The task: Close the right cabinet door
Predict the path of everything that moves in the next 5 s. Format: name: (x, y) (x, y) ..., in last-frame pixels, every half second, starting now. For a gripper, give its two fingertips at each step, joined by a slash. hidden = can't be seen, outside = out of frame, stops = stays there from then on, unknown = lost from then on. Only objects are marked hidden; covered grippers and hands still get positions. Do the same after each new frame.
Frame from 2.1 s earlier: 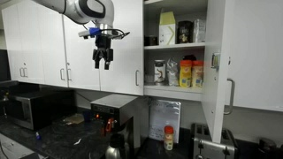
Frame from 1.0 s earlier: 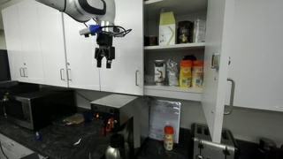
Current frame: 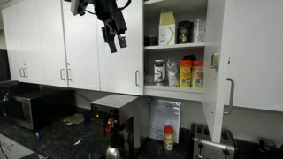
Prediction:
gripper: (123, 48)/(114, 53) (123, 46)/(114, 51) (132, 37)/(122, 44) outside/(141, 18) outside/(158, 2) outside/(164, 7) outside/(164, 7) outside outside outside/(195, 7) (249, 6)/(203, 16)

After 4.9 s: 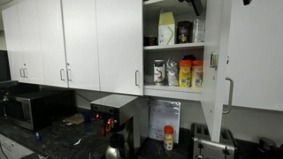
white cabinet door with metal handle: (215, 61) (215, 61) (215, 61) (215, 61) (211, 62) (202, 60) (192, 58) (186, 57) (177, 54) (174, 53) (173, 51)
gripper: (248, 1)/(202, 13) (249, 15)/(205, 23) (250, 21)/(207, 27) (243, 28)/(205, 32) (226, 32)/(193, 34) (203, 30)/(174, 30) (189, 34)/(162, 33) (176, 38)/(151, 36) (160, 46)/(138, 44) (149, 50)/(130, 49) (138, 50)/(121, 49)

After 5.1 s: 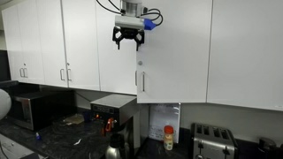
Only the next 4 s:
gripper: (136, 50)/(120, 49) (129, 50)/(113, 50) (134, 52)/(117, 52) (146, 54)/(126, 56) (153, 63)/(135, 67) (145, 66)/(134, 69) (129, 68)/(122, 69) (110, 66)/(104, 66) (101, 61)/(93, 61)

